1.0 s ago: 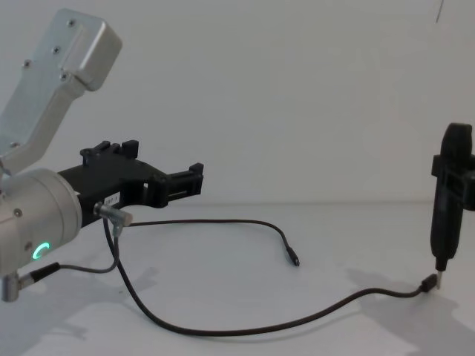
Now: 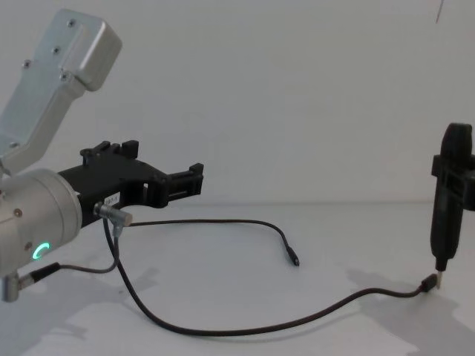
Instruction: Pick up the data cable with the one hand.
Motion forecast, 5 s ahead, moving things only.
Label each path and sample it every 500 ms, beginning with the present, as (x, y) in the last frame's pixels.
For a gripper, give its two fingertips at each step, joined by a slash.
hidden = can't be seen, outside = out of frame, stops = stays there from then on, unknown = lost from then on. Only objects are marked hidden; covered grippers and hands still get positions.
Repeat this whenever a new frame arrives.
robot's left gripper: (136, 142)/(198, 166) (141, 142)/(202, 167) (171, 144)/(228, 172) (211, 154)/(263, 185) (275, 178)/(327, 208) (319, 216)/(377, 239) (341, 238)/(402, 265) (347, 266)/(408, 298) (350, 285)/(401, 313) (361, 298)/(384, 310) (367, 303)/(371, 305)

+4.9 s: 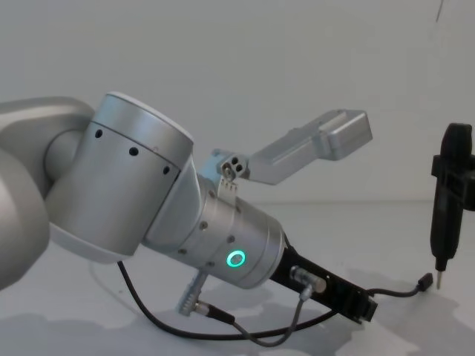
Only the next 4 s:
black data cable: (237, 292) (234, 289) (231, 285) (228, 282) stops
black test pen: (450, 198) (454, 177) (458, 157) (459, 143) (450, 156) (440, 169) (439, 172) (438, 174) (437, 177)
robot's left gripper: (367, 302)/(371, 305) (368, 296)/(372, 299) (356, 284)/(360, 288) (353, 281)/(357, 285) stops
robot's right gripper: (435, 166)/(455, 163) (445, 136)/(464, 133) (454, 96)/(473, 93) (444, 117)/(462, 114) (429, 131)/(447, 128) (425, 141)/(442, 138) (424, 148)/(442, 145) stops

